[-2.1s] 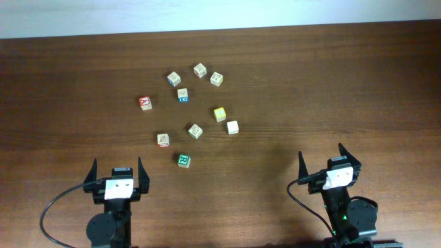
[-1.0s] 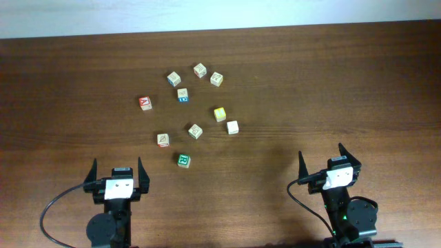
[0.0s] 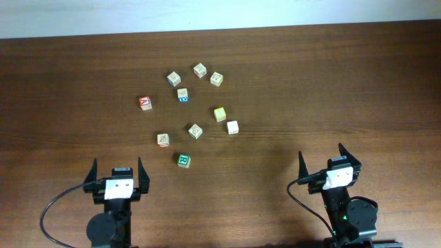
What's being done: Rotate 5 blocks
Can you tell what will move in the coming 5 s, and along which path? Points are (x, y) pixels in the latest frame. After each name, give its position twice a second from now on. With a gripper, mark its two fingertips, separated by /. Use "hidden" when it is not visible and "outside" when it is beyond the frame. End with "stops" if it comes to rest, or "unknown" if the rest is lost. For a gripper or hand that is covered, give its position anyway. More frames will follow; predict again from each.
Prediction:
robot's left gripper: (98, 159)/(138, 159) (98, 159)/(138, 159) (101, 157)/(140, 157) (91, 149)/(134, 149) (82, 138)/(128, 138) (92, 119)/(136, 124) (99, 95)/(140, 103) (122, 101)/(155, 107) (129, 102)/(160, 108) (117, 116)/(146, 108) (112, 115)/(144, 107)
robot's right gripper: (301, 152)/(337, 144) (301, 152)/(337, 144) (302, 148)/(340, 140) (306, 145)/(346, 137) (306, 145)/(347, 136) (303, 146)/(345, 130) (294, 122)/(331, 105) (271, 114)/(298, 102) (260, 115)/(281, 114) (226, 118)/(247, 113) (226, 127)/(239, 123)

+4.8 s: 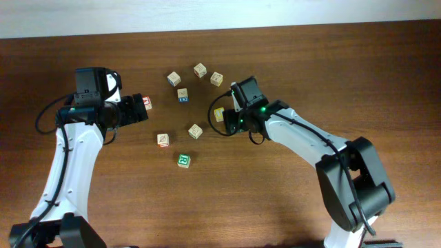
yellow letter block: (220, 114) (220, 114) (220, 114) (220, 114) (220, 114) (220, 114) hidden hidden hidden (247, 127) (254, 127)
robot's right gripper: (225, 122)/(242, 118) (229, 127)/(238, 124) (257, 127)/(266, 127) (257, 123)/(273, 121) (212, 99)/(229, 93) (217, 111)/(226, 108) (213, 113)/(227, 108) (211, 115)/(221, 108) (217, 116)/(223, 114) (244, 126)/(251, 126) (249, 126)/(258, 126)

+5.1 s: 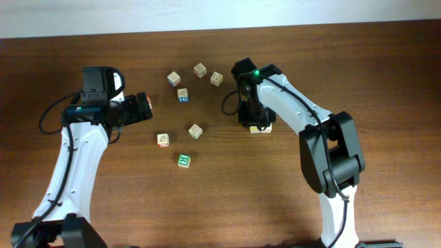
cream picture block: (195, 131) (195, 131) (195, 131) (195, 131) hidden hidden hidden hidden (240, 124) (246, 126) (247, 126)
robot's left gripper: (114, 116)/(147, 106) (114, 116)/(147, 106) (95, 119)/(128, 106) (81, 126)/(113, 111) stops
robot's right gripper: (250, 125)/(259, 125) (247, 116)/(261, 116) (188, 121)/(205, 113) (185, 135)/(199, 123) (189, 136)/(197, 129) (190, 135)/(201, 126) (188, 136)/(198, 128) (199, 131)/(207, 128) (239, 123)/(247, 123) (241, 127)/(252, 126) (238, 125)/(254, 125)

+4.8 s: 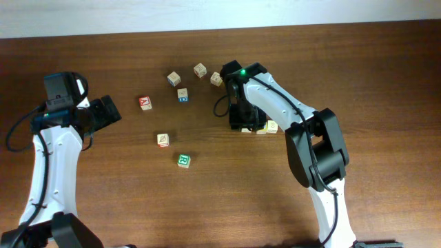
green letter block: (184, 161) (184, 161) hidden hidden (184, 161) hidden hidden (232, 123) stops
robot's right gripper: (240, 130)/(254, 129) (219, 120)/(236, 117) (176, 159)/(191, 143) (178, 169)/(183, 153) (180, 167)/(183, 157) (183, 160)/(186, 153) (204, 131)/(212, 126) (226, 121)/(235, 120) (226, 127)/(240, 126) (201, 114)/(218, 112) (156, 130)/(173, 126)

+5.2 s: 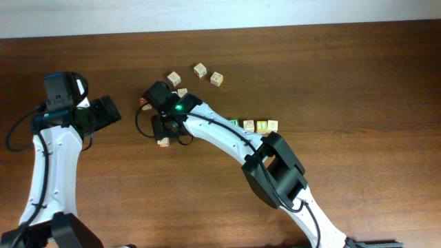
green letter block: (234, 126) (234, 126) (234, 126) (234, 126) (235, 126) (237, 126) (238, 126) (239, 126) (242, 126) stops
cream block with red side: (163, 140) (163, 140) (163, 140) (182, 135) (200, 130) (215, 130) (222, 129) (230, 124) (232, 125) (234, 127) (234, 128)
robot's right gripper: (157, 132)/(175, 129) (156, 138)/(174, 133) (160, 138)/(177, 134) (165, 139)/(182, 133) (192, 129)/(209, 125) (217, 128)/(235, 122) (221, 127)/(239, 121) (230, 120)/(249, 115) (233, 123)/(252, 118) (232, 124)/(261, 117) (248, 56)/(283, 52)

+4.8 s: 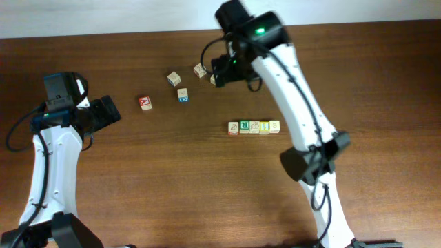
white letter block: (274, 127) (274, 127) (274, 127) (274, 127) (268, 127) (254, 130) (241, 132) (241, 132) hidden hidden hidden
yellow letter block: (264, 127) (264, 127) (264, 127) (264, 127) (258, 129) (244, 131) (232, 133) (232, 133) hidden hidden hidden
cream picture block: (254, 127) (254, 127) (254, 127) (254, 127) (248, 128) (234, 130) (221, 132) stops
green letter block: (244, 127) (244, 127) (244, 127) (244, 127) (238, 127) (224, 130) (211, 132) stops
cream block with red side: (234, 128) (234, 128) (234, 128) (234, 128) (228, 129) (214, 132) (201, 134) stops
robot's left gripper: (81, 127)/(113, 111) (85, 122)/(116, 107) (160, 108)/(160, 108) (167, 109)/(167, 109) (167, 109)/(167, 109) (167, 109)/(167, 109) (165, 109)/(165, 109) (151, 108)/(151, 108) (121, 111)/(123, 110) (113, 115)/(118, 111) (113, 116)/(119, 113)
robot's right gripper: (222, 80)/(256, 73) (333, 63)/(348, 63) (308, 114)/(312, 115) (290, 125)/(291, 125) (274, 125)/(274, 125) (256, 127)/(256, 127) (248, 127)/(257, 129) (242, 136)/(248, 136) (237, 144)/(243, 143) (232, 146)/(240, 146) (231, 143)/(238, 143)

